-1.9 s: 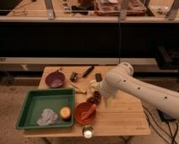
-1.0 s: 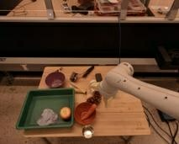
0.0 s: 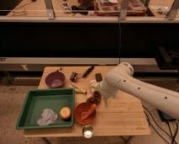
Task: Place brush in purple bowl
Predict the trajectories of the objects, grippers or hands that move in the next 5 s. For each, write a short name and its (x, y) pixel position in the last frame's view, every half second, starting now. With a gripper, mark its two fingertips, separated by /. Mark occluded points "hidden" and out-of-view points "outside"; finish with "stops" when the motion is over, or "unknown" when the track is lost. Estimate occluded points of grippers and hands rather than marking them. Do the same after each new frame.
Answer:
robot's right gripper: (104, 103)/(90, 87) (104, 102)/(91, 86) (101, 87)/(88, 71) (95, 74)/(85, 60) (87, 74)/(78, 61) (88, 74)/(78, 62) (87, 75)/(77, 64) (85, 79)/(76, 68) (83, 79)/(75, 70) (80, 77)/(78, 74) (81, 73)/(80, 72)

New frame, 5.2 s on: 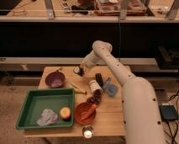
black-handled brush: (80, 69) (73, 66) (62, 67) (54, 68) (52, 68) (52, 69) (52, 70) (52, 71) (51, 72) (51, 73) (53, 80)
robot's right gripper: (81, 70)/(81, 69) (76, 65)/(75, 64) (62, 68)/(62, 67) (56, 67)/(55, 66) (55, 68)/(54, 67) (56, 68)/(55, 68) (54, 69)/(53, 69) (56, 70)/(52, 68) (56, 70)/(52, 68) (56, 70)/(52, 68) (58, 71)/(50, 67)

